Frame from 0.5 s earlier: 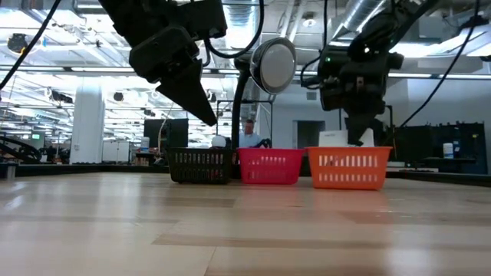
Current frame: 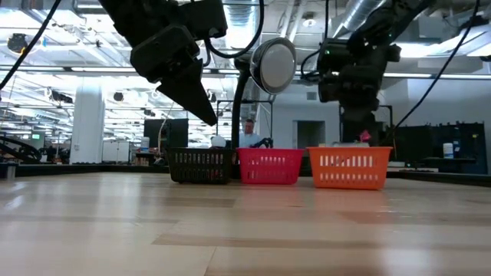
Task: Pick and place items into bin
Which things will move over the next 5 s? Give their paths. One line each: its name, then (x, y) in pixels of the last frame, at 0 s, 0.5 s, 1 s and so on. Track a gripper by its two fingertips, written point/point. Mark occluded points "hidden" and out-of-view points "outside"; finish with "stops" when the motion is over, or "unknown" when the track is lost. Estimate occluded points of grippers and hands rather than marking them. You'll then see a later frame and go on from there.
white box: (345, 163) (346, 169) (347, 175) stops
robot's left gripper: (215, 122)/(215, 122) (212, 120)/(212, 120) (159, 38)/(159, 38) (96, 39)/(96, 39) (116, 30)/(116, 30) (115, 27)/(115, 27) (113, 60)/(113, 60) stops
robot's right gripper: (346, 140)/(346, 147) (332, 109)/(333, 116) (371, 50)/(373, 60) outside outside/(433, 1) outside/(447, 14) (473, 9)/(443, 23) stops

